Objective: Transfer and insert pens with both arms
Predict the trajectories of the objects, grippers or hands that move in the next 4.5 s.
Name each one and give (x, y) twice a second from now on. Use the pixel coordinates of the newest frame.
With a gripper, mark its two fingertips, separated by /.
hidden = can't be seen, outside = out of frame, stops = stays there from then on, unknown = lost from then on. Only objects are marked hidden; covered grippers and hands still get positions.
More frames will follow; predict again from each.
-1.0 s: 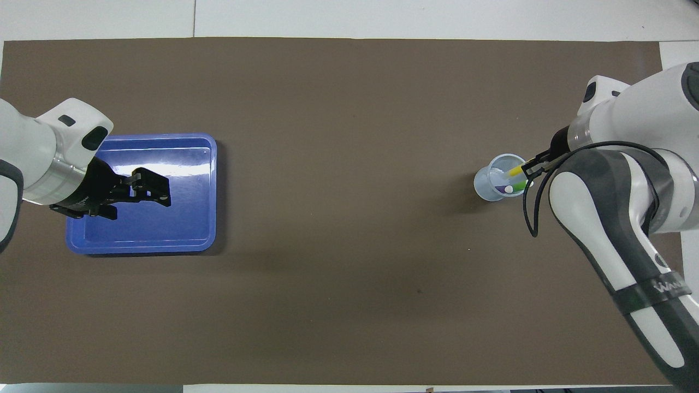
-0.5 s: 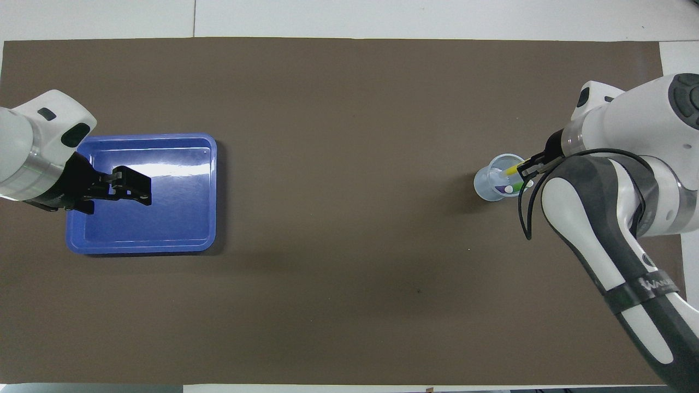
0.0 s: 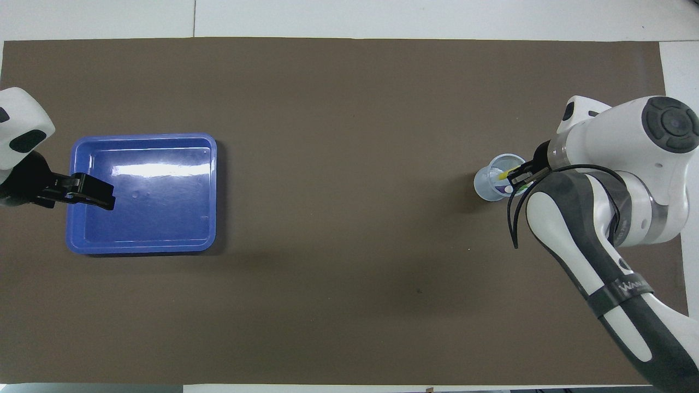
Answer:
robot's left gripper: (108, 202)/(52, 201) (111, 191)/(55, 189) (108, 189)/(52, 188) stops
robot's right gripper: (519, 172)/(513, 175) (519, 173)/(512, 177) (531, 167)/(504, 182) (553, 150)/(516, 171) (598, 144)/(554, 171) (634, 157)/(581, 178) (686, 164)/(628, 176) (694, 170)/(634, 182) (689, 172)/(628, 183) (698, 179)/(636, 188)

